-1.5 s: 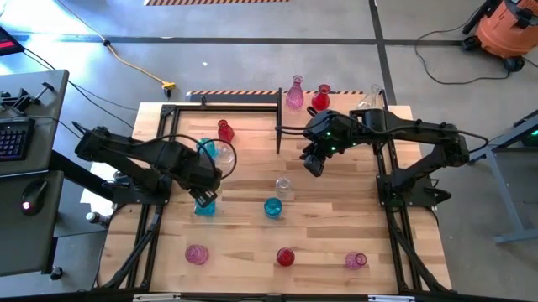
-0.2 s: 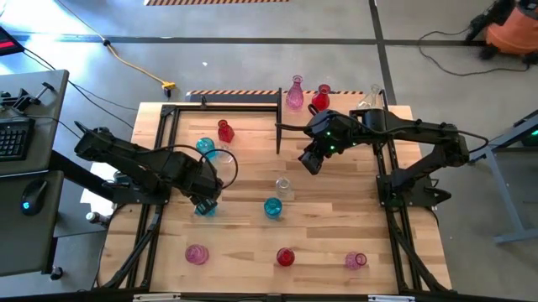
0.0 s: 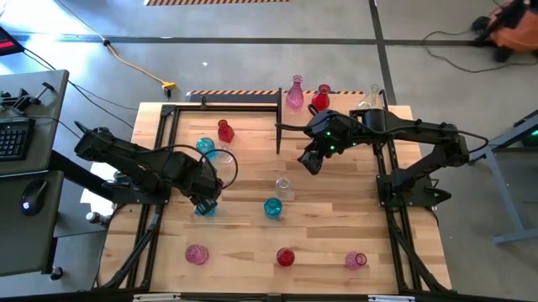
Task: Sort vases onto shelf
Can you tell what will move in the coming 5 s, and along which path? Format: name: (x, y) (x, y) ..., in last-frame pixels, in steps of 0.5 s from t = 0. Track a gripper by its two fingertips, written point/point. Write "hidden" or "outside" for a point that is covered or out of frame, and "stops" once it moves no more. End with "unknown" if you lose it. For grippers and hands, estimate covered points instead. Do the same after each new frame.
square teal glass vase: (205, 206) (204, 206) (203, 206) (204, 207) (204, 207) (209, 206) (219, 201) (240, 190) (255, 180) (260, 176) (263, 175)
robot's left gripper: (197, 191)/(201, 196) (198, 196)/(201, 200) (195, 199)/(199, 203) (197, 199)/(200, 202) (198, 200)/(199, 201) (201, 201)/(202, 202) (211, 195)/(211, 196) (230, 184)/(231, 184) (249, 174)/(250, 175) stops
robot's right gripper: (299, 160)/(305, 150) (298, 163)/(306, 149) (298, 163)/(306, 149) (298, 163)/(306, 149) (297, 162)/(305, 147) (294, 160)/(302, 146) (294, 161)/(302, 146) (288, 170)/(290, 150) (284, 176)/(281, 155) (284, 180)/(279, 159) (276, 180)/(270, 158)

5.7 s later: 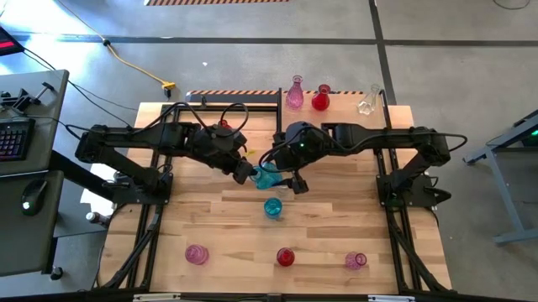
square teal glass vase: (266, 175) (268, 175) (269, 174) (270, 175) (272, 175) (272, 176) (272, 176) (270, 175) (270, 175) (270, 174) (274, 166)
robot's left gripper: (256, 172)/(256, 173) (258, 171)/(258, 172) (258, 169)/(259, 169) (259, 169)/(261, 170) (260, 171)/(262, 173) (259, 175)/(261, 177) (259, 174)/(261, 175) (261, 171)/(262, 172) (261, 169)/(263, 170) (260, 167)/(263, 169) (253, 155)/(254, 157)

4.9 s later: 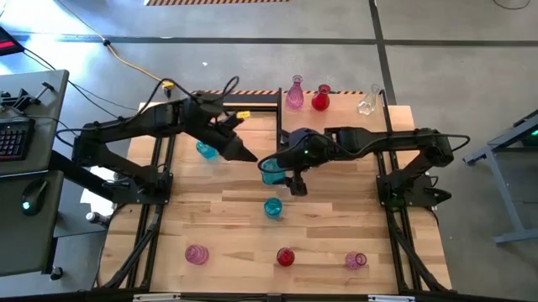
square teal glass vase: (273, 170) (275, 150) (289, 123) (311, 98) (332, 86) (359, 75) (376, 64) (391, 54) (390, 57) (382, 68) (375, 79)
robot's left gripper: (255, 159)/(257, 161) (243, 139)/(243, 143) (234, 130)/(233, 135) (232, 134)/(231, 139) (230, 135)/(230, 141) (229, 123)/(230, 128) (229, 107)/(230, 112) (227, 100)/(228, 104) stops
robot's right gripper: (274, 180)/(271, 162) (273, 160)/(277, 143) (285, 130)/(296, 116) (304, 105)/(320, 94) (327, 92)/(344, 84) (351, 79)/(369, 73) (369, 64)/(389, 60) (377, 53)/(395, 47) (379, 64)/(396, 58) (374, 67)/(391, 61) (365, 83)/(380, 79)

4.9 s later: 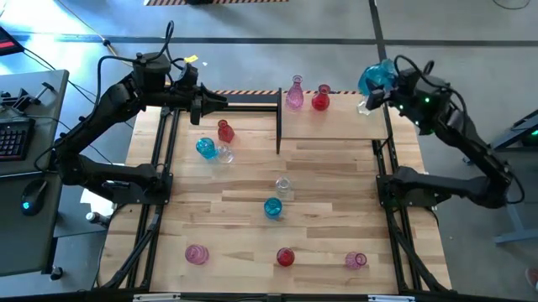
square teal glass vase: (377, 78) (366, 84) (355, 91) (347, 94) stops
robot's right gripper: (367, 79)/(383, 74) (353, 92)/(367, 89) (341, 96)/(357, 93) (339, 95)/(355, 94) (337, 97)/(353, 98) (339, 96)/(355, 97) (337, 95)/(353, 96) (338, 94)/(354, 96) (337, 94)/(354, 95) stops

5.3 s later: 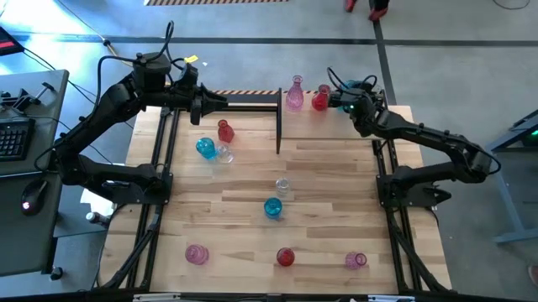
robot's right gripper: (340, 86)/(360, 87) (344, 75)/(365, 73) (357, 96)/(375, 93) (364, 109)/(381, 107) (369, 111)/(378, 110) (371, 104)/(374, 104) (373, 98)/(374, 98) (371, 95)/(373, 95) (370, 96)/(372, 96) (363, 100)/(365, 100) (338, 113)/(339, 113)

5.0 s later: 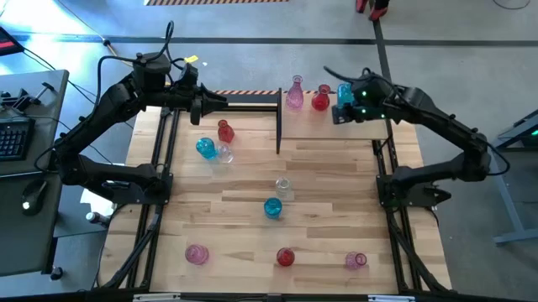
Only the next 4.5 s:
clear glass vase: (284, 189) (284, 189) (284, 189) (284, 189) (284, 189) (284, 189) (284, 189) (291, 184) (302, 177) (310, 171)
robot's right gripper: (338, 113)/(339, 113) (312, 136)/(313, 136) (292, 160)/(295, 159) (285, 174)/(290, 172) (284, 182)/(290, 180) (285, 182)/(291, 180) (286, 183)/(290, 181) (290, 183)/(290, 183) (298, 179)/(299, 179) (321, 163)/(321, 163)

